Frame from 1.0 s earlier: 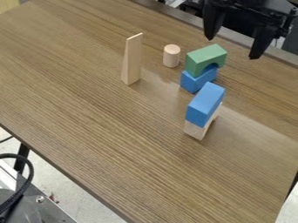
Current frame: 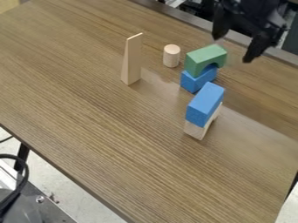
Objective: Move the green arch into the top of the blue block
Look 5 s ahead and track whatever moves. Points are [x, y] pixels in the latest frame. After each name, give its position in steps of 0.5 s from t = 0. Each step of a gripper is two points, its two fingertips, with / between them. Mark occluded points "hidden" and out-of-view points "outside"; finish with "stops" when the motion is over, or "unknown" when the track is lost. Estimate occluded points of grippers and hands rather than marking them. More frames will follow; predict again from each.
green arch block: [205, 60] [205, 60] [205, 60] [205, 60] [206, 55] [206, 49] [206, 42] [206, 48] [206, 60] [207, 73] [206, 81]
black robot gripper: [216, 39]/[246, 62] [208, 41]/[236, 62] [200, 43]/[227, 62] [192, 45]/[217, 62] [193, 42]/[217, 57] [196, 37]/[219, 51] [198, 33]/[221, 46] [199, 38]/[222, 51] [198, 51]/[222, 63] [197, 64]/[222, 75] [196, 72]/[222, 84]

